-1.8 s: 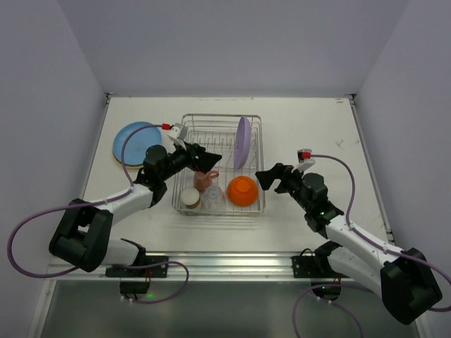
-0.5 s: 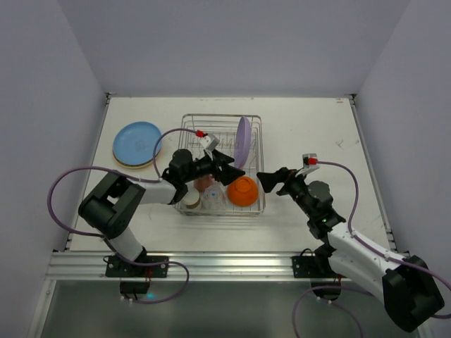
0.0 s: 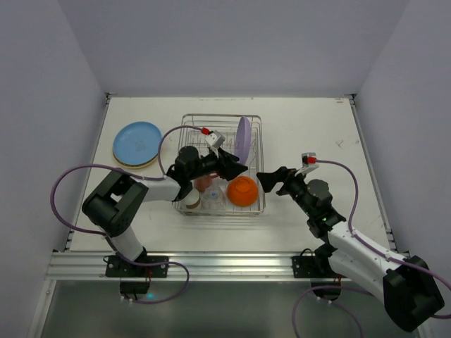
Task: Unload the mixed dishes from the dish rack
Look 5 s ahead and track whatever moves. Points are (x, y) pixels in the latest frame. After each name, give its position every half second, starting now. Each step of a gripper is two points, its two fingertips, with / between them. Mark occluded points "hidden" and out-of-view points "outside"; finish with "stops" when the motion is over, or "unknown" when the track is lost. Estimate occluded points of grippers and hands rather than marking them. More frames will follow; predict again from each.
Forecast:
purple plate: (242, 143) (242, 143) (242, 143) (242, 144) (236, 138) (219, 128) (177, 126) (138, 130) (130, 131) (133, 131) (133, 138)
robot's left gripper: (240, 159)/(247, 167) (244, 161)/(248, 165) (245, 161)/(245, 161) (243, 159)/(243, 160) (240, 156)/(240, 157) (229, 148)/(230, 148) (198, 131)/(198, 131) (165, 132)/(165, 132) (160, 120)/(161, 120) (158, 127)/(158, 127) (157, 131)/(157, 131)

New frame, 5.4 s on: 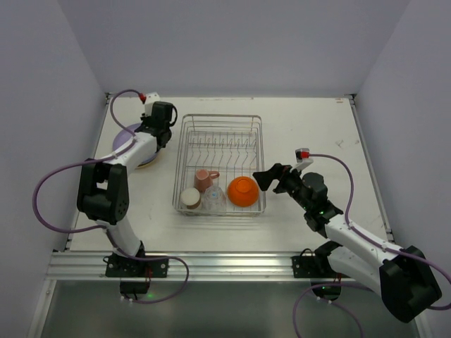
robot's left gripper: (152, 132)/(157, 131) (154, 133)/(158, 131) (153, 130)/(160, 128) (152, 136)/(166, 132) (163, 147)/(186, 143) (175, 158)/(198, 160) (188, 174)/(210, 180) (186, 169)/(210, 174) (191, 169)/(214, 176) (195, 168)/(217, 177) (201, 166)/(219, 181)

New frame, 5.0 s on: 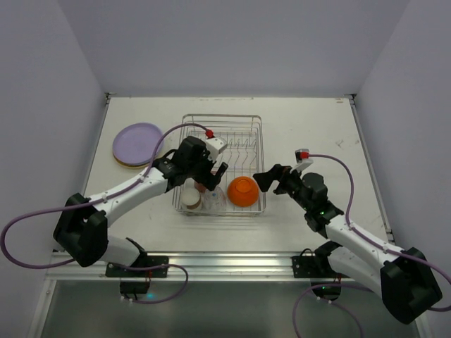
pink mug: (204, 180) (204, 180) (204, 180) (205, 179) (205, 176) (208, 165) (216, 158) (232, 161) (237, 167) (239, 169) (241, 170)
robot's left gripper: (201, 166)/(219, 181) (201, 163)/(216, 182) (197, 167)/(211, 185) (198, 171)/(208, 184) (199, 172)/(207, 183) (197, 154)/(208, 165) (205, 153)/(216, 160) (221, 157)/(229, 162) (227, 163)/(233, 168) (230, 167)/(235, 172) (233, 168)/(237, 174)
robot's right gripper: (254, 174)/(272, 173) (253, 175)/(270, 174) (253, 174)/(271, 173) (253, 174)/(271, 172) (253, 174)/(271, 172) (253, 174)/(271, 172) (249, 180)/(263, 173) (246, 184)/(251, 178) (245, 186)/(248, 179) (245, 183)/(247, 178) (245, 180)/(246, 178)

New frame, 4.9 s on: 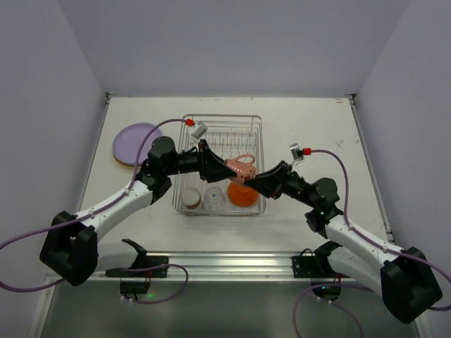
pink mug: (241, 170) (241, 171) (242, 172) (244, 171) (262, 151) (285, 129) (285, 121) (288, 131) (290, 136) stops
robot's left gripper: (233, 167)/(236, 173) (234, 171)/(236, 176) (235, 170)/(238, 179) (222, 161)/(231, 169) (204, 158)/(219, 162) (191, 162)/(210, 165) (172, 166)/(194, 168) (163, 167)/(186, 169) stops
robot's right gripper: (245, 181)/(246, 178) (245, 181)/(245, 181) (244, 182)/(245, 181) (247, 180)/(248, 180) (261, 157)/(262, 157) (283, 129)/(284, 129) (278, 118)/(279, 118) (282, 130)/(283, 130) (283, 133)/(287, 134) (281, 127)/(289, 128) (281, 120)/(295, 124)

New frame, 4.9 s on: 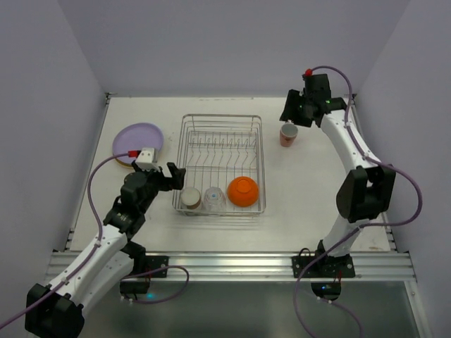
robot's left gripper: (161, 167)/(184, 169) (162, 168)/(185, 170) (163, 167)/(186, 170) (180, 170)/(201, 176) (194, 166)/(216, 175) (205, 185)/(226, 198) (201, 190)/(224, 201) (199, 189)/(222, 199) (203, 190)/(226, 200) (204, 192)/(227, 203) (207, 191)/(226, 199)
robot's right gripper: (282, 119)/(295, 122) (263, 134)/(285, 138) (258, 154)/(278, 154) (259, 173)/(277, 171) (260, 177)/(277, 173) (264, 184)/(282, 180) stops

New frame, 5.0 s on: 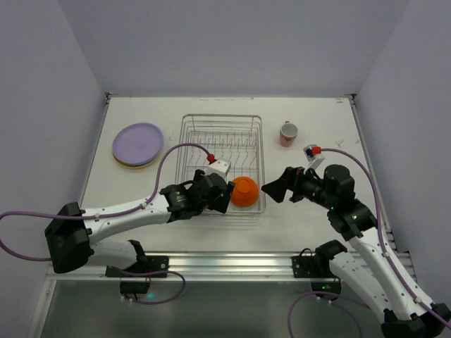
clear glass: hidden hidden hidden (221, 177) (229, 182) (243, 193) (248, 196) (249, 196) (247, 206) (252, 190) (271, 180)
robot's left gripper: (207, 191)/(226, 199) (208, 191)/(225, 198) (211, 181)/(228, 188) (207, 172)/(225, 179) (211, 170)/(226, 179) (231, 184)/(240, 195) (233, 186)/(241, 197) (233, 187)/(241, 199) (230, 186)/(241, 201) (209, 179)/(228, 188) (195, 179)/(218, 187)
robot's right gripper: (263, 186)/(280, 182) (263, 187)/(280, 182) (262, 186)/(279, 182) (263, 190)/(277, 181) (257, 204)/(261, 192) (262, 210)/(260, 194) (261, 204)/(261, 200) (262, 202)/(261, 201) (260, 204)/(260, 203) (260, 187)/(260, 187) (271, 169)/(272, 169)

